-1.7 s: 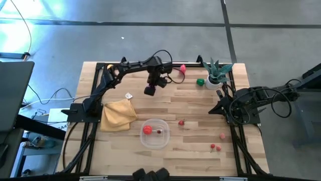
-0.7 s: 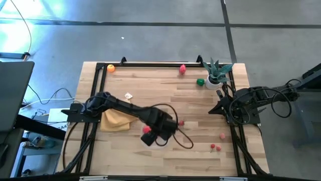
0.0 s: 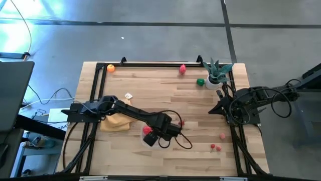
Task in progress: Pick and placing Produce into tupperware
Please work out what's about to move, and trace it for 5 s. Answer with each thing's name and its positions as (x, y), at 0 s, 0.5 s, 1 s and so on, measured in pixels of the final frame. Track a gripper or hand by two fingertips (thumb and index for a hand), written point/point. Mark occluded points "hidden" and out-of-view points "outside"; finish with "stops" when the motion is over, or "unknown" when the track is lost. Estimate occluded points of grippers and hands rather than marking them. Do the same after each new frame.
robot's left gripper: (160, 130)/(155, 136) (158, 133)/(154, 139) (159, 134)/(154, 140) (160, 135)/(155, 141) (158, 135)/(153, 141) (158, 134)/(153, 140) (156, 134)/(151, 140) (156, 134)/(150, 141) (154, 132)/(147, 141) (159, 126)/(152, 136) (163, 106)/(157, 116)

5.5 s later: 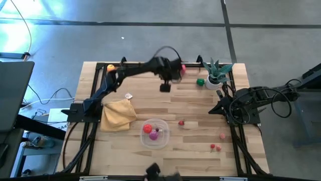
human hand: outside outside outside outside outside (84, 174)/(89, 164) (85, 172)/(91, 162) (86, 171)/(92, 161) (88, 170)/(94, 160) (90, 166)/(97, 156) (91, 170)/(97, 160)
robot's left gripper: (169, 76)/(168, 86) (181, 67)/(181, 76) (150, 64)/(150, 74) (132, 53)/(135, 62) (105, 51)/(112, 59) (105, 55)/(110, 60) (106, 58)/(107, 59) (105, 60)/(105, 60) (107, 62)/(107, 62) (118, 63)/(118, 63) (112, 62)/(112, 62)

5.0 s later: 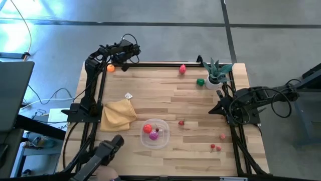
orange toy fruit: (111, 68) (111, 68) (111, 68) (111, 68) (110, 76) (108, 87) (106, 98) (114, 91) (121, 85) stops
robot's left gripper: (112, 62)/(112, 62) (109, 64)/(109, 64) (108, 65)/(108, 66) (110, 67)/(111, 68) (116, 72)/(116, 72) (117, 70)/(118, 70) (121, 79)/(121, 79) (126, 84)/(126, 84) (134, 77)/(134, 77) (139, 68)/(139, 68) (132, 59)/(132, 59)

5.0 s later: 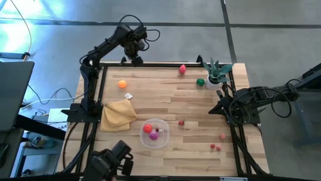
robot's left gripper: (132, 59)/(132, 59) (126, 52)/(126, 52) (126, 74)/(126, 74) (117, 81)/(117, 81) (123, 79)/(123, 79) (122, 76)/(123, 81) (118, 81)/(119, 88) (121, 77)/(122, 87) (121, 79)/(123, 89) stops

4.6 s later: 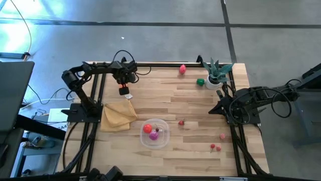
orange toy fruit: (122, 84) (122, 84) (122, 84) (123, 84) (123, 84) (124, 84) (124, 84) (123, 84) (123, 85) (130, 88) (140, 96)
robot's left gripper: (123, 81)/(124, 90) (122, 80)/(124, 88) (121, 82)/(123, 89) (123, 82)/(124, 88) (123, 80)/(125, 87) (125, 80)/(128, 87) (125, 81)/(127, 87) (123, 82)/(125, 88) (123, 83)/(126, 88) (128, 85)/(130, 90) (143, 91)/(143, 97)

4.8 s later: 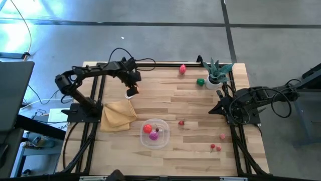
orange toy fruit: (135, 90) (146, 106) (156, 121) (160, 129) (160, 131) (163, 131) stops
robot's left gripper: (138, 88)/(138, 93) (155, 98)/(153, 104) (163, 120)/(159, 128) (165, 128)/(161, 135) (165, 129)/(161, 137) (166, 127)/(161, 136) (156, 101)/(152, 110) (141, 92)/(141, 101) (130, 107)/(127, 115) (128, 104)/(125, 112) (128, 100)/(126, 108)

